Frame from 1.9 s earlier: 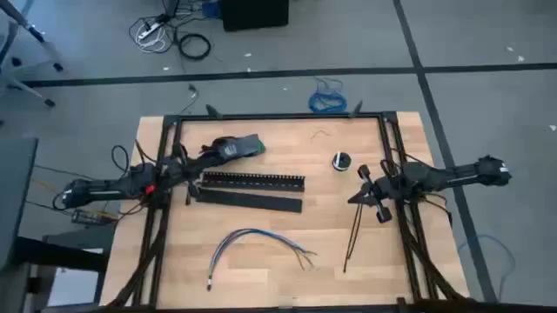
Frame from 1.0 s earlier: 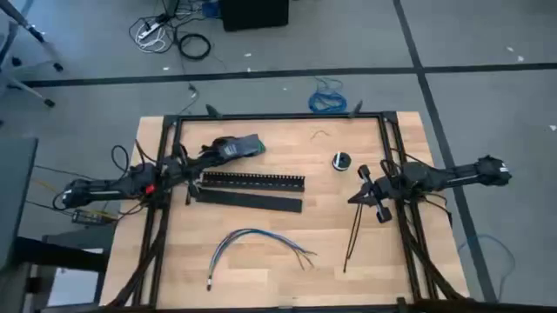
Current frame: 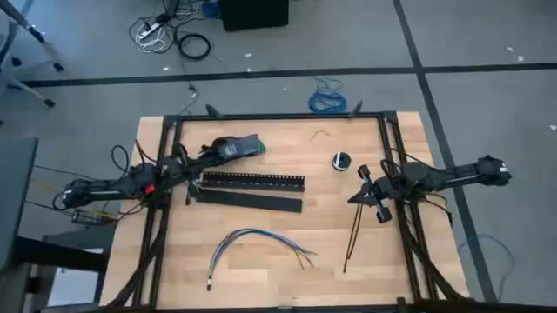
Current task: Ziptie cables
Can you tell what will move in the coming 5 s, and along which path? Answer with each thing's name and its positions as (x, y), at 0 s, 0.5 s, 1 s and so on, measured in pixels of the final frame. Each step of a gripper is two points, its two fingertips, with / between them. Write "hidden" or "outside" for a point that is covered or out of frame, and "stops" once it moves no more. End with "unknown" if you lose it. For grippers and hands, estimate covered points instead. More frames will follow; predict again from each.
left gripper: (217, 159)/(216, 156) (217, 159)/(216, 156) (217, 159)/(216, 156) (216, 158)/(215, 156) (209, 152)/(208, 150) (204, 145)/(200, 136) (203, 156)/(200, 146) (211, 185)/(210, 170) (225, 208)/(224, 191) (231, 216)/(230, 200) (233, 222)/(232, 209)
right gripper: (347, 203)/(347, 201) (347, 203)/(347, 201) (347, 202)/(347, 201) (348, 199)/(348, 197) (346, 182)/(346, 180) (342, 170)/(343, 169) (315, 183)/(314, 177) (295, 192)/(294, 184) (289, 191)/(288, 182) stops

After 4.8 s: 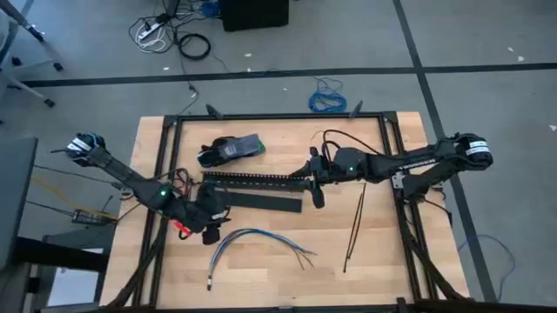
left gripper: (231, 219)/(231, 205) (235, 227)/(235, 214) (244, 230)/(245, 218) (264, 229)/(266, 217) (297, 234)/(301, 222) (327, 251)/(331, 241) (339, 266)/(344, 256) (341, 275)/(347, 265) stops
right gripper: (288, 187)/(288, 177) (291, 190)/(291, 181) (303, 197)/(302, 189) (317, 203)/(317, 195) (328, 183)/(329, 179) (342, 165)/(343, 162) stops

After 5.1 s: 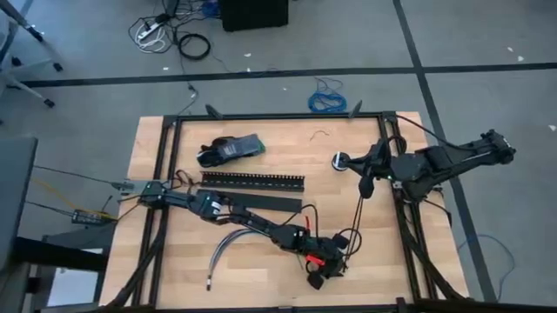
black zip tie: (352, 232) (358, 232) (351, 235) (346, 237) (346, 237) (346, 237) (341, 236) (327, 233) (312, 231) (330, 236) (338, 242)
left gripper: (344, 273)/(347, 267) (345, 272)/(346, 269) (344, 276)/(346, 272) (344, 280)/(347, 275) (343, 279)/(351, 270) (344, 264)/(352, 254) (340, 253)/(347, 245) (328, 250)/(333, 245) (317, 248)/(319, 244) (295, 247)/(299, 242) (298, 251)/(298, 246)

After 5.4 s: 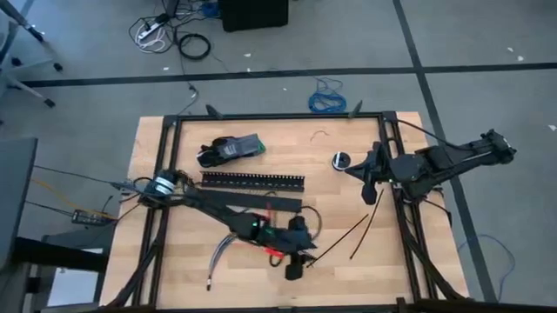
black zip tie: (338, 242) (338, 242) (338, 241) (340, 243) (343, 248) (317, 256) (281, 221) (250, 187) (253, 164) (286, 175) (290, 174)
left gripper: (317, 258)/(318, 247) (320, 259)/(319, 248) (318, 260)/(318, 254) (317, 255)/(317, 252) (317, 249)/(317, 246) (293, 253)/(293, 250) (254, 225)/(253, 223) (221, 199)/(219, 198) (225, 190)/(223, 188) (260, 201)/(260, 199) (268, 196)/(267, 193)
right gripper: (344, 171)/(344, 170) (343, 173)/(343, 171) (343, 174)/(343, 172) (343, 174)/(343, 172) (343, 174)/(343, 172) (340, 176)/(340, 174) (321, 193)/(321, 191) (308, 209)/(308, 206) (308, 217)/(307, 214) (282, 216)/(282, 211) (279, 208)/(280, 201)

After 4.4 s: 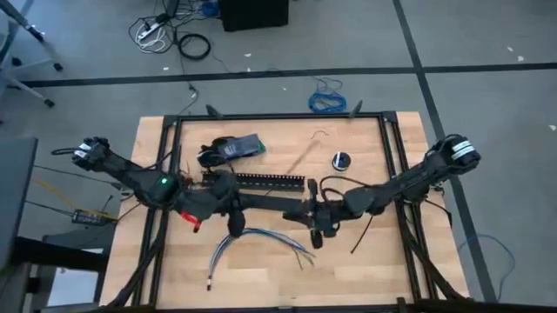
black zip tie: (285, 175) (289, 174) (293, 174) (291, 175) (290, 178) (298, 182) (310, 186) (321, 190) (317, 174) (305, 163) (301, 162)
left gripper: (259, 203)/(259, 200) (266, 197)/(266, 194) (274, 191)/(273, 188) (277, 189)/(276, 186) (277, 190)/(276, 185) (273, 189)/(272, 183) (267, 187)/(266, 180) (261, 186)/(260, 177) (267, 171)/(264, 163) (270, 159)/(265, 151) (273, 154)/(267, 147)
right gripper: (283, 217)/(283, 213) (280, 209)/(281, 203) (276, 201)/(278, 193) (276, 192)/(278, 185) (276, 188)/(278, 186) (282, 188)/(283, 186) (292, 189)/(293, 187) (301, 190)/(302, 188) (296, 167)/(297, 166) (283, 152)/(285, 150) (278, 150)/(280, 148)

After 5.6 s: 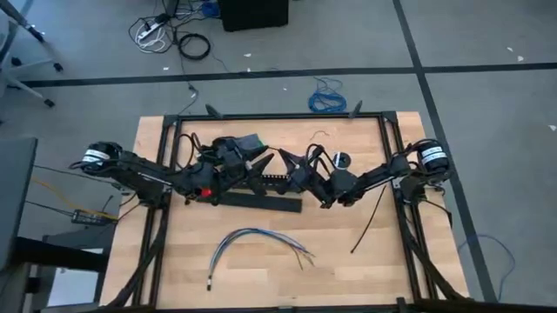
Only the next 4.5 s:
black zip tie: (300, 162) (300, 163) (299, 164) (298, 165) (298, 163) (298, 162) (286, 169) (287, 168) (286, 183) (276, 216)
left gripper: (274, 154)/(269, 146) (276, 156)/(270, 148) (275, 155)/(269, 146) (274, 154)/(269, 145) (272, 150)/(266, 143) (271, 148)/(266, 143) (269, 146)/(266, 143) (268, 147)/(266, 146) (263, 171)/(263, 169) (261, 203)/(261, 201)
right gripper: (278, 150)/(279, 148) (278, 150)/(280, 149) (278, 152)/(280, 150) (278, 154)/(279, 152) (278, 152)/(279, 150) (277, 150)/(278, 148) (271, 158)/(276, 153) (273, 164)/(280, 155) (287, 178)/(297, 167) (286, 204)/(289, 185)

